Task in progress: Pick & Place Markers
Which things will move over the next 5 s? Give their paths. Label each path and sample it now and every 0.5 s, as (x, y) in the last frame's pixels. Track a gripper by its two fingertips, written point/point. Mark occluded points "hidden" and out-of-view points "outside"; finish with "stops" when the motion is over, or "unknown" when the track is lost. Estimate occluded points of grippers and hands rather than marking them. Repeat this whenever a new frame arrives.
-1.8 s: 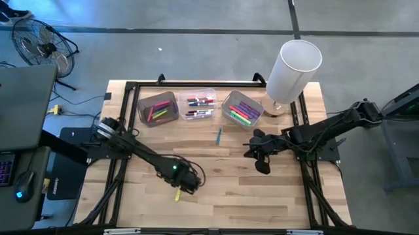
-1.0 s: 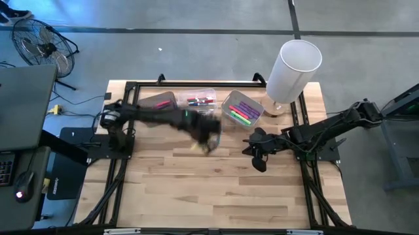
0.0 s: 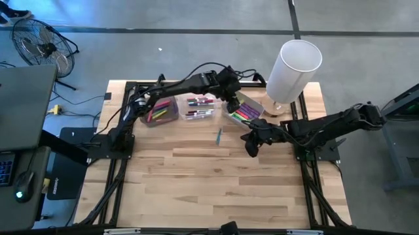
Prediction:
blue marker: (219, 136) (219, 136) (219, 136) (219, 136) (219, 136) (219, 136) (219, 136) (219, 136) (217, 134) (210, 128) (191, 108)
robot's left gripper: (236, 96)/(239, 103) (227, 111)/(228, 112) (207, 151)/(207, 151) (180, 145)/(180, 145) (171, 140)/(171, 140) (165, 140)/(165, 140) (166, 137)/(166, 138) stops
robot's right gripper: (240, 138)/(240, 138) (240, 143)/(240, 143) (242, 152)/(242, 152) (238, 150)/(238, 150) (236, 145)/(236, 145) (236, 143)/(236, 143) (216, 134)/(216, 134) (219, 131)/(220, 131) (218, 137)/(222, 136) (219, 142)/(220, 141) (190, 107)/(191, 106)

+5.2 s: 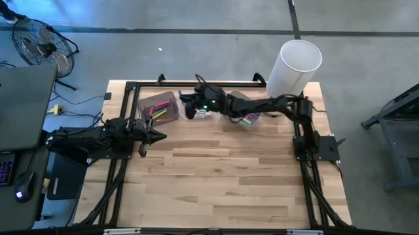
blue marker: (181, 97) (162, 107) (161, 112) stops
robot's right gripper: (182, 98)/(182, 98) (163, 104)/(164, 102) (160, 104)/(162, 101) (171, 110)/(171, 110) (208, 133)/(208, 133) (247, 140)/(247, 140) (258, 143)/(258, 143) (264, 143)/(264, 143) stops

